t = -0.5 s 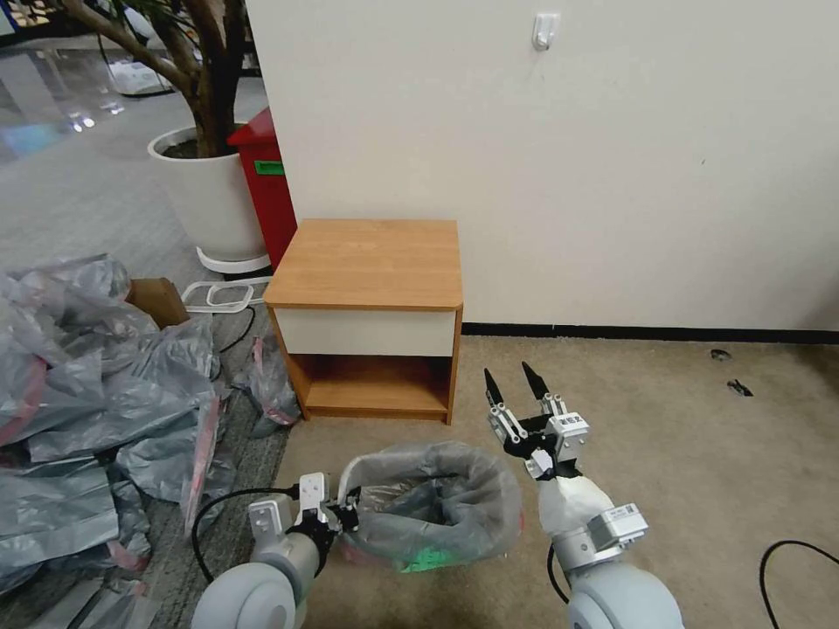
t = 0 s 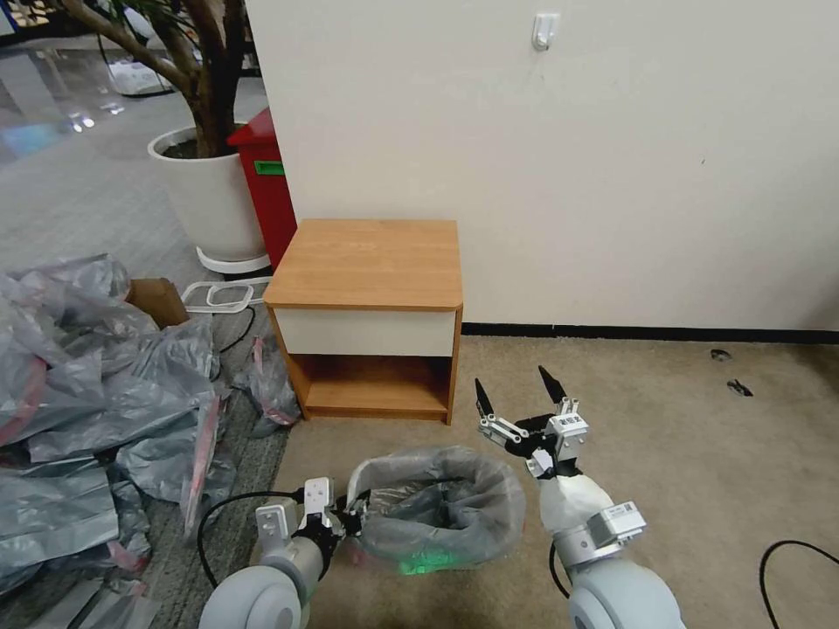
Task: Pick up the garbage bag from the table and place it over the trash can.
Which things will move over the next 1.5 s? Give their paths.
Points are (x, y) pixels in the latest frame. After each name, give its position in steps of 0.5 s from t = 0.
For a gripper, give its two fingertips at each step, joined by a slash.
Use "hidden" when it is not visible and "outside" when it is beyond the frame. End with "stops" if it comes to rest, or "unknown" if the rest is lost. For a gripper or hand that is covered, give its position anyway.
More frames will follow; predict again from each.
robot's left gripper: (353, 497)/(370, 494) (335, 488)/(380, 486) (291, 409)/(350, 420) (261, 406)/(324, 411)
robot's right gripper: (540, 370)/(478, 382) (539, 370)/(477, 382) (552, 382)/(490, 389) (573, 416)/(512, 420)

